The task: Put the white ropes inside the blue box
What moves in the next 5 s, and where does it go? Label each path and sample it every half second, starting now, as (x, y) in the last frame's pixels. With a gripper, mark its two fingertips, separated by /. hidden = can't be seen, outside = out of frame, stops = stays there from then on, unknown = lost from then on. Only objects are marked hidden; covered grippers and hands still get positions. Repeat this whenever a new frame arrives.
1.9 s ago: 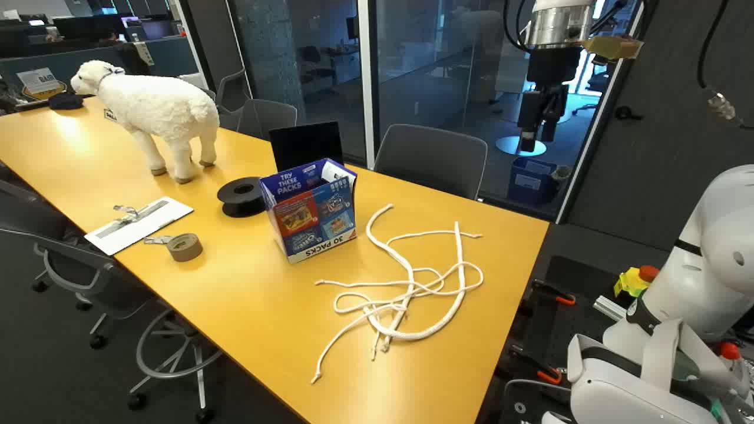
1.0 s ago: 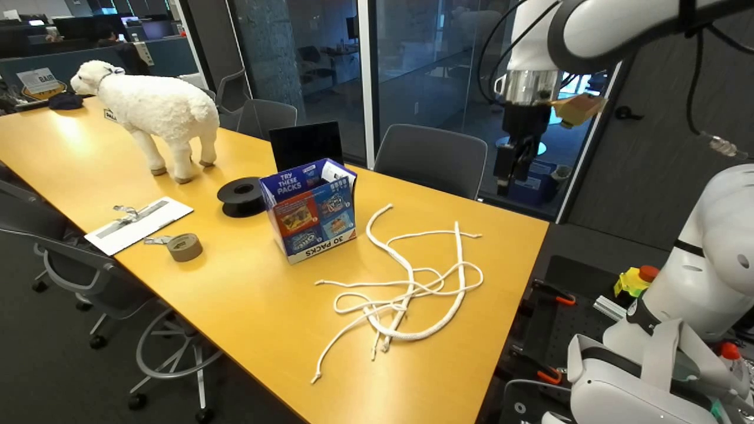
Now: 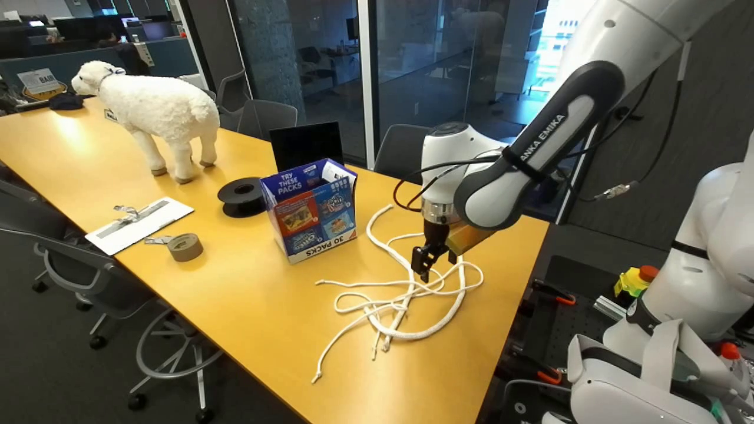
thick white rope: (392, 272) (392, 272) (392, 272) (392, 272) (392, 272) (392, 272) (392, 272) (393, 272) (393, 269) (378, 257) (348, 214)
tangled thin white rope: (397, 293) (397, 293) (397, 293) (397, 293) (397, 293) (397, 293) (397, 293) (397, 293) (397, 292) (392, 290) (379, 289)
gripper: (451, 262)/(426, 280) (433, 273)/(404, 283) (422, 272)/(392, 277) (423, 271)/(393, 276) (428, 271)/(399, 275) (431, 273)/(401, 278) (430, 275)/(401, 279) (422, 279)/(406, 280) (414, 278)/(410, 278) (389, 258)/(385, 258) (332, 195)/(327, 193)

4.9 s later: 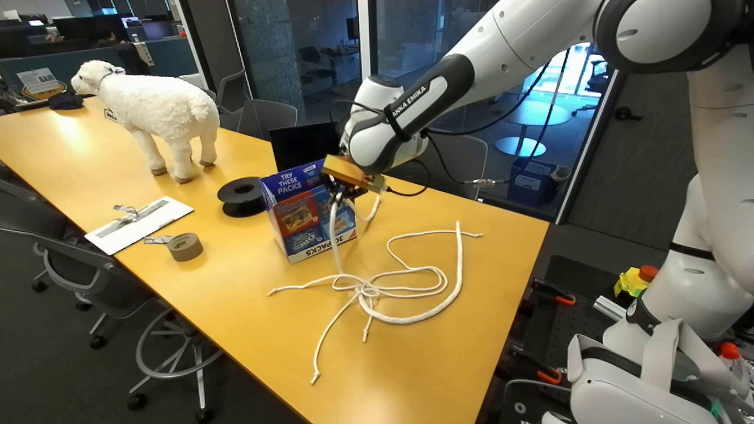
thick white rope: (351, 220) (326, 176) (300, 132) (283, 118) (267, 108) (269, 114) (261, 96) (261, 95) (266, 105) (278, 130) (290, 156)
gripper: (338, 204)/(334, 203) (302, 135)/(298, 132) (282, 79)/(278, 75) (261, 49)/(257, 44) (253, 42)/(248, 37) (262, 77)/(258, 73) (249, 39)/(245, 34) (245, 19)/(240, 14) (251, 50)/(247, 46) (271, 96)/(267, 93) (293, 135)/(289, 133)

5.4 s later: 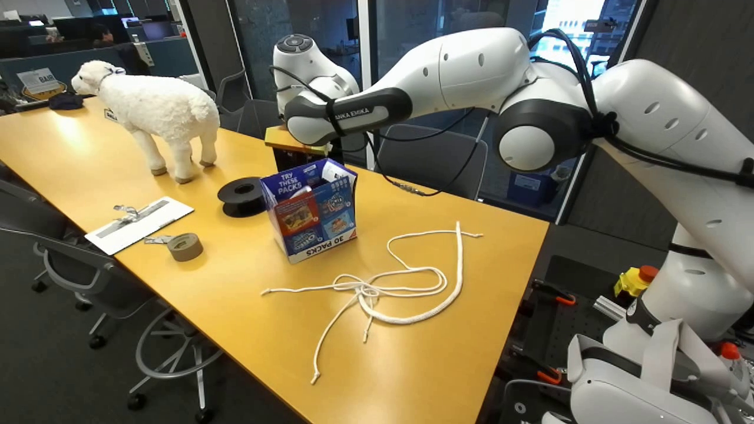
gripper: (306, 160)/(296, 159) (327, 184)/(300, 186) (354, 183)/(326, 192) (380, 208)/(356, 221) (392, 257)/(369, 274) (393, 277)/(371, 295) (386, 290)/(364, 308) (378, 278)/(361, 297) (377, 275)/(365, 296) (378, 274)/(369, 296) (374, 269)/(368, 292)

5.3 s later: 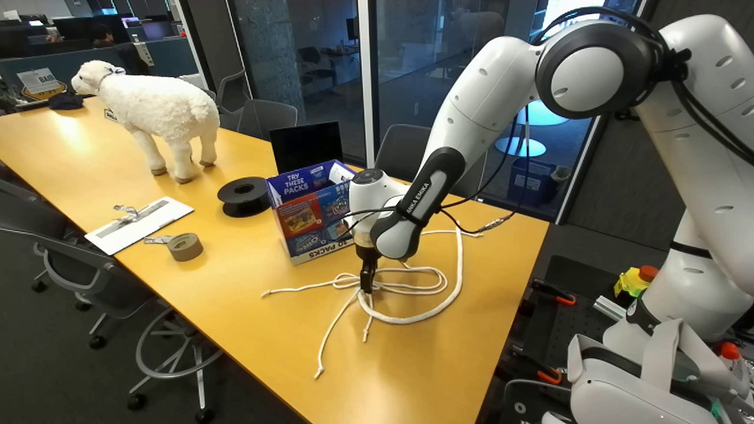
tangled thin white rope: (377, 286) (378, 284) (379, 282) (382, 277) (382, 272) (375, 262) (355, 224) (333, 175) (320, 138) (320, 148) (325, 171)
thick white rope: (425, 287) (425, 287) (425, 287) (425, 285) (424, 281) (422, 277) (416, 269) (413, 264) stops
gripper: (374, 268)/(369, 292) (374, 267)/(372, 290) (376, 266)/(375, 288) (379, 264)/(378, 279) (380, 266)/(380, 270) (371, 257)/(370, 259) (335, 200)/(333, 202) (306, 122)/(303, 123) (294, 65)/(289, 65) (293, 96)/(289, 96) (296, 120)/(292, 121)

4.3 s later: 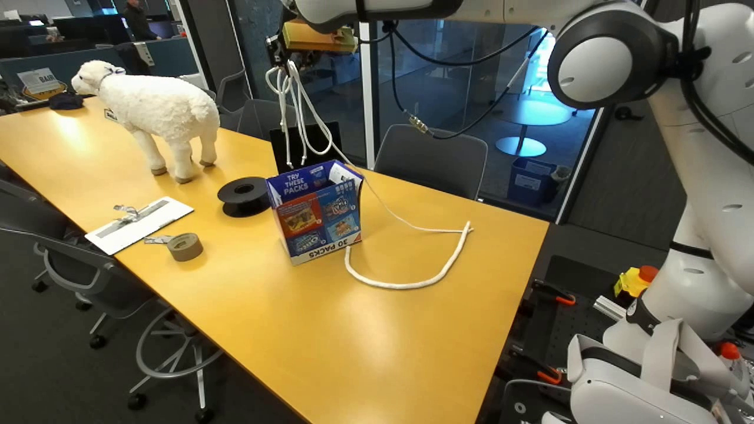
tangled thin white rope: (317, 131) (323, 167) (327, 177) (330, 187) (334, 193) (342, 212) stops
gripper: (293, 75)/(289, 75) (295, 111)/(291, 111) (298, 130)/(294, 131) (304, 147)/(300, 148) (310, 159)/(306, 160) (321, 163)/(308, 168) (346, 137)/(323, 150) (385, 126)/(364, 141) (424, 158)/(407, 173) (438, 202)/(428, 217) (422, 227)/(416, 241)

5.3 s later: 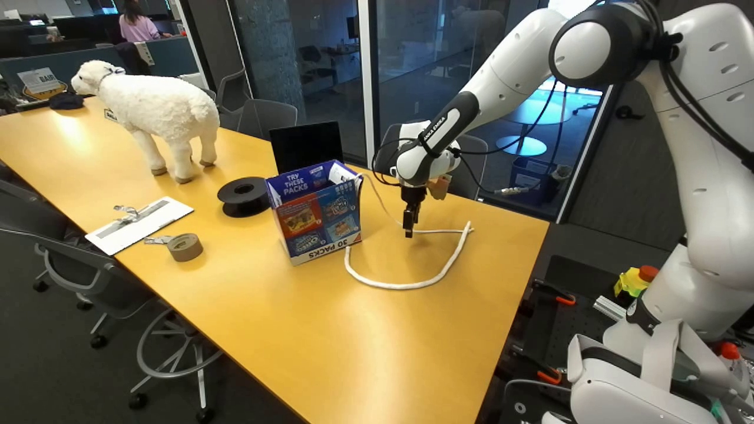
tangled thin white rope: (342, 212) (342, 212) (342, 212) (342, 212) (342, 212) (342, 212) (342, 212) (338, 210) (327, 201) (312, 190) (310, 183)
thick white rope: (411, 264) (411, 264) (411, 264) (411, 264) (411, 264) (411, 264) (411, 264) (407, 263) (398, 261) stops
blue snack box: (316, 211) (316, 211) (316, 211) (316, 211) (316, 211) (316, 211) (316, 211) (316, 211) (308, 211) (296, 211) (296, 211)
gripper: (415, 223)/(410, 237) (407, 220)/(403, 234) (403, 222)/(399, 235) (401, 222)/(397, 235) (401, 221)/(397, 233) (401, 222)/(398, 232) (399, 227)/(398, 229) (391, 220)/(390, 221) (352, 182)/(351, 184) (328, 127)/(326, 129) (309, 92)/(307, 94)

